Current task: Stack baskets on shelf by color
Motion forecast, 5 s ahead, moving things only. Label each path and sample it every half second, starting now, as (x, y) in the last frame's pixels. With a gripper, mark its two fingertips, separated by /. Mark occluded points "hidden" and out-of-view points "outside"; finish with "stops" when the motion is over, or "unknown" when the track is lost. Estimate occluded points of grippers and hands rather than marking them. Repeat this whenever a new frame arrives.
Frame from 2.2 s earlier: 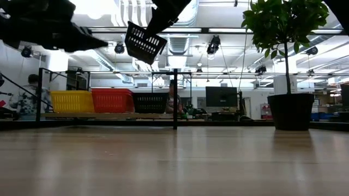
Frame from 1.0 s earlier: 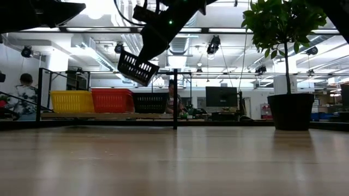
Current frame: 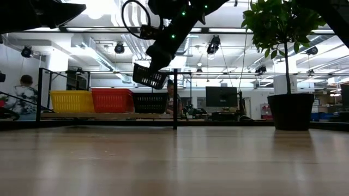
black plastic basket: (149, 76) (148, 80) (150, 81) (152, 82) (151, 91) (150, 100) stops
robot's left gripper: (85, 11)/(85, 11) (86, 12)/(86, 12) (86, 12)/(86, 12) (86, 12)/(86, 12) (86, 12)/(86, 12) (86, 13)/(86, 13) (85, 10)/(85, 10) (91, 7)/(91, 7) (108, 13)/(108, 13) (108, 3)/(108, 3) (108, 1)/(108, 1)
robot's right gripper: (145, 76)/(145, 76) (143, 80)/(143, 80) (144, 81)/(144, 81) (148, 83)/(148, 83) (147, 84)/(148, 82) (149, 72)/(150, 72) (160, 58)/(160, 58) (195, 61)/(195, 61) (260, 54)/(260, 55) outside outside

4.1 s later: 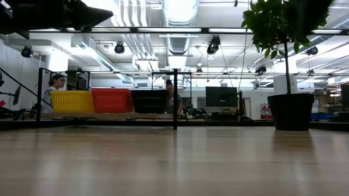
yellow plastic basket: hidden hidden hidden (302, 107) (218, 91) (185, 88) (187, 91) (189, 95) stops
robot's left gripper: (109, 12)/(109, 12) (108, 1)/(108, 1) (108, 1)/(108, 1) (115, 10)/(115, 10) outside (127, 28)/(120, 25) (136, 41)/(129, 38) (150, 34)/(143, 31) (163, 30)/(156, 27) (175, 44)/(168, 41) (181, 70)/(175, 67)
robot's right gripper: (285, 51)/(284, 52) outside outside (295, 109)/(294, 109) (217, 90)/(217, 90) (191, 82)/(191, 82) (195, 87)/(195, 87) (199, 93)/(199, 93) stops

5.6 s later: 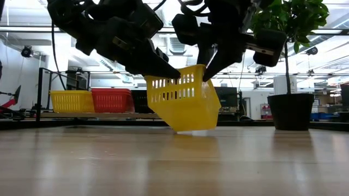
yellow plastic basket: (184, 98) (158, 78) (133, 57) (109, 43) (87, 55) (76, 68) (76, 75) (80, 79) (80, 85) (78, 93) (77, 99)
robot's left gripper: (177, 73)/(177, 73) (165, 59)/(165, 59) (127, 40)/(127, 40) (100, 32)/(100, 32) (84, 50)/(84, 50) (76, 60)/(76, 60) (76, 70)/(76, 70) (80, 74)/(80, 74) (85, 79)/(85, 79) (85, 73)/(83, 75) (99, 75)/(99, 76)
robot's right gripper: (190, 86)/(187, 84) (196, 64)/(188, 61) (213, 18)/(209, 18) (222, 45)/(220, 45) (218, 53)/(216, 52) (217, 56)/(215, 55) (217, 56)/(215, 55) (217, 56)/(215, 56) (217, 56)/(215, 56) (218, 57)/(216, 57) (220, 61)/(218, 61)

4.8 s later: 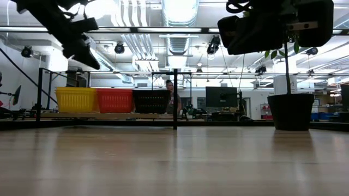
robot's left gripper: (97, 65)/(97, 67) (85, 85)/(85, 85) (92, 84)/(92, 84) (56, 93)/(56, 93) (53, 93)/(53, 93) (51, 88)/(51, 88) (55, 86)/(55, 86) (84, 89)/(84, 89) (123, 79)/(123, 79) (105, 91)/(105, 91) (101, 91)/(101, 91)

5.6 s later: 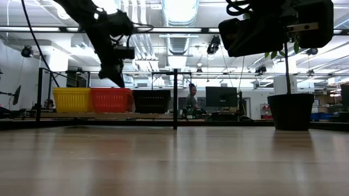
robot's left gripper: (123, 85)/(123, 85) (130, 96)/(130, 96) (131, 93)/(131, 93) (136, 51)/(136, 51) (141, 81)/(141, 81) (145, 93)/(145, 93) (145, 54)/(145, 54) (102, 35)/(102, 35) (86, 31)/(86, 31) (87, 33)/(87, 33) (88, 37)/(88, 37)
robot's right gripper: (220, 63)/(218, 63) (220, 63)/(218, 63) (220, 63)/(218, 63) (198, 60)/(197, 60) (181, 61)/(181, 60) (184, 66)/(183, 66) (192, 76)/(191, 76) (218, 66)/(218, 66) (245, 53)/(245, 53) (260, 41)/(260, 41) (261, 41)/(261, 41)

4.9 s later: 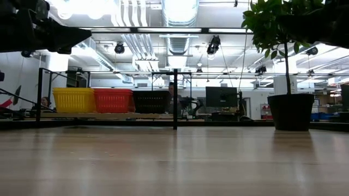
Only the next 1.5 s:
robot's left gripper: (88, 36)/(88, 36) (90, 40)/(90, 40) (91, 45)/(91, 45) (92, 49)/(92, 49)
robot's right gripper: (261, 40)/(261, 40) (265, 44)/(265, 44) (264, 58)/(264, 58) (263, 61)/(263, 61)

